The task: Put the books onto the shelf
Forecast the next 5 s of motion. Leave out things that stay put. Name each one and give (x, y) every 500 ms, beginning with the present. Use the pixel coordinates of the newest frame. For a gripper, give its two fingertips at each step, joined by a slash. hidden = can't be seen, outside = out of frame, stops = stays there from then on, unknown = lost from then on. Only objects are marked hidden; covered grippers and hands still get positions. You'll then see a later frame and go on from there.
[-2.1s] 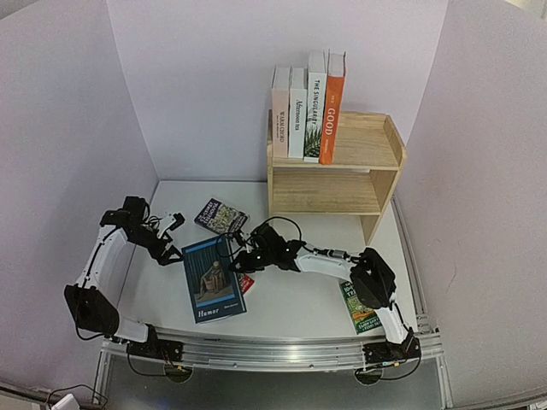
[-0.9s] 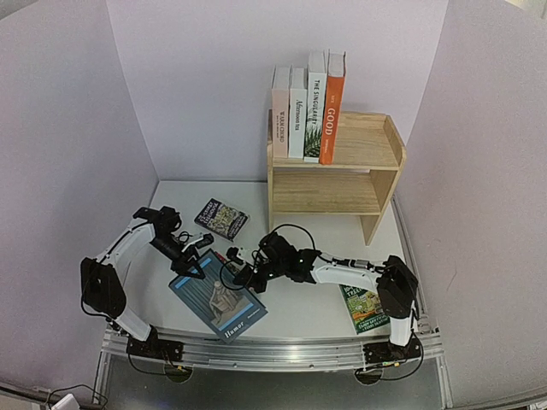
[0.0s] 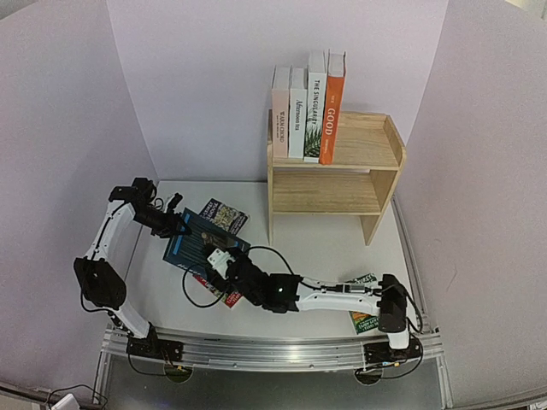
dark blue Humor book: (205, 249) (210, 252) (212, 255) (216, 252) (238, 235) (325, 205) (372, 160) (357, 114) (368, 106) (363, 113) (354, 111)
left gripper: (191, 232)/(185, 237) (192, 233)/(186, 238) (191, 232)/(184, 238) (187, 211)/(174, 222) (168, 191)/(161, 198) (157, 186)/(156, 188) (158, 187)/(157, 190) (159, 188)/(158, 191) stops
right gripper: (205, 248)/(210, 275) (204, 260)/(209, 279) (212, 255)/(207, 272) (222, 253)/(206, 263) (253, 238)/(235, 249) (340, 216)/(323, 225) (384, 180)/(363, 184) (370, 140)/(344, 142) (379, 130)/(350, 131) (376, 134)/(347, 132) (364, 133)/(339, 134)

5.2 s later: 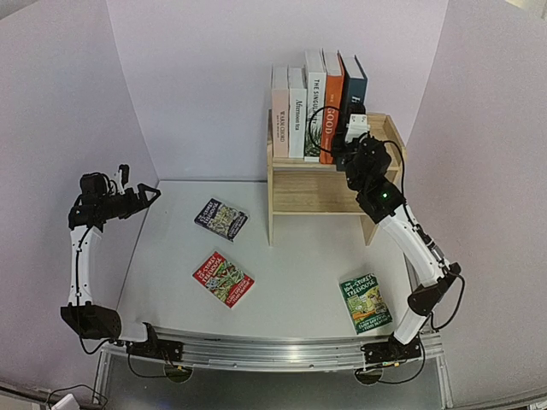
right gripper: (360, 133)/(335, 134) (361, 135)/(336, 134) (356, 132)/(329, 138) (358, 129)/(331, 136) (359, 128)/(333, 137) (359, 129)/(334, 141) (359, 129)/(335, 143) (360, 127)/(336, 140) (362, 139)/(340, 149) (384, 110)/(381, 112) (364, 101)/(361, 102)

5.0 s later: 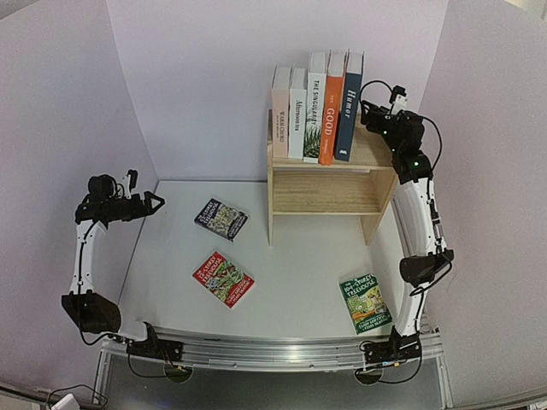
red paperback book: (223, 279) (223, 279) (223, 279) (223, 279) (223, 279) (223, 279) (224, 281) (231, 281) (242, 281) (244, 283) (249, 284)
left gripper: (165, 201)/(164, 203) (166, 201)/(165, 204) (167, 201)/(166, 204) (170, 204)/(169, 207) (180, 219)/(179, 222) (206, 265)/(203, 267) (215, 269)/(213, 271) (219, 269)/(216, 271) (224, 271)/(221, 273) (225, 272)/(222, 273) (227, 269)/(217, 271)
right gripper: (364, 101)/(361, 102) (365, 101)/(361, 102) (365, 101)/(362, 102) (367, 103)/(364, 105) (371, 113)/(367, 116) (366, 150)/(363, 153) (338, 203)/(334, 206) (303, 246)/(300, 250) (247, 290)/(246, 298) (238, 289)/(238, 298) (247, 287)/(246, 296)

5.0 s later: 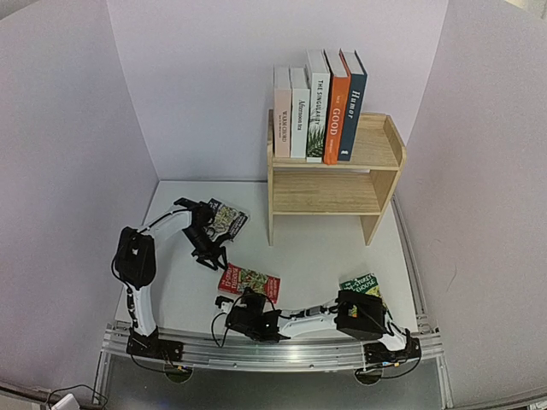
red paperback book: (249, 284) (289, 245) (315, 215) (313, 204) (311, 196) stops
left gripper: (227, 269)/(217, 271) (216, 248)/(211, 250) (209, 234)/(207, 237) (210, 238)/(208, 240) (210, 240)/(208, 243) stops
right gripper: (247, 287)/(246, 296) (288, 246)/(287, 254) (315, 215)/(314, 223) (316, 204)/(315, 212) (316, 196)/(315, 204) (314, 192)/(314, 206) (318, 189)/(317, 209) (326, 187)/(324, 208) stops

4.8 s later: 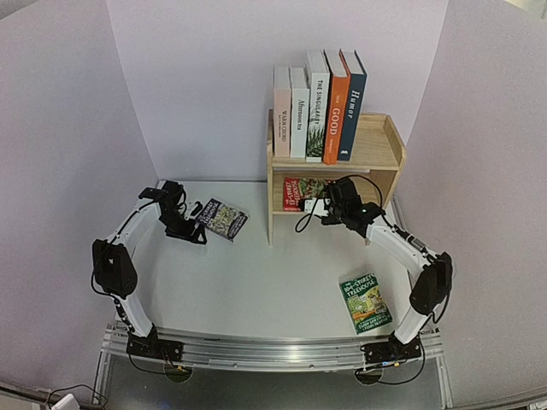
purple paperback book: (221, 220) (221, 220) (221, 220) (221, 220) (226, 234) (229, 250) (228, 257) stops
left gripper: (207, 243)/(205, 244) (207, 241)/(205, 243) (210, 229)/(208, 232) (213, 218)/(211, 221) (210, 236)/(207, 238) (206, 254)/(204, 257) (207, 257)/(199, 261) (212, 252)/(194, 261) (216, 253)/(199, 263) (218, 252)/(202, 262) (216, 255)/(207, 261)
right gripper: (325, 185)/(323, 207) (325, 186)/(323, 207) (317, 197)/(313, 224) (310, 207)/(303, 240) (287, 227)/(280, 260) (261, 249)/(254, 281) (239, 263)/(234, 292) (239, 247)/(232, 277) (238, 246)/(234, 269) (239, 255)/(237, 271) (240, 254)/(238, 269)

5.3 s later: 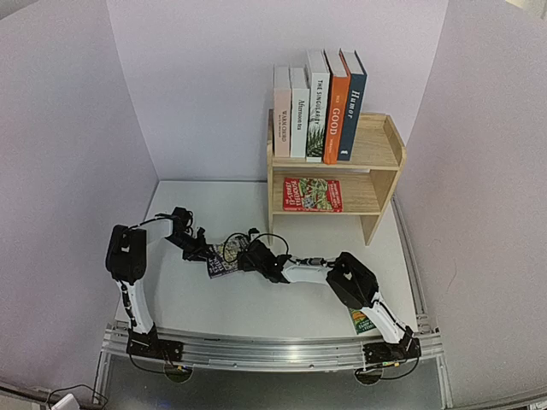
purple paperback book: (232, 257) (232, 259) (232, 260) (238, 261) (263, 249) (306, 225) (332, 196) (321, 189) (314, 189) stops
left gripper: (215, 256)/(210, 261) (213, 255)/(208, 262) (213, 255)/(208, 262) (212, 245)/(198, 254) (210, 237)/(191, 246) (205, 230)/(185, 236) stops
right gripper: (241, 253)/(239, 268) (233, 272)/(224, 301) (235, 263)/(232, 281) (240, 262)/(237, 276) (262, 248)/(259, 260) (301, 222)/(297, 233) (321, 192)/(317, 204) (315, 188)/(311, 199) (309, 188)/(305, 199) stops

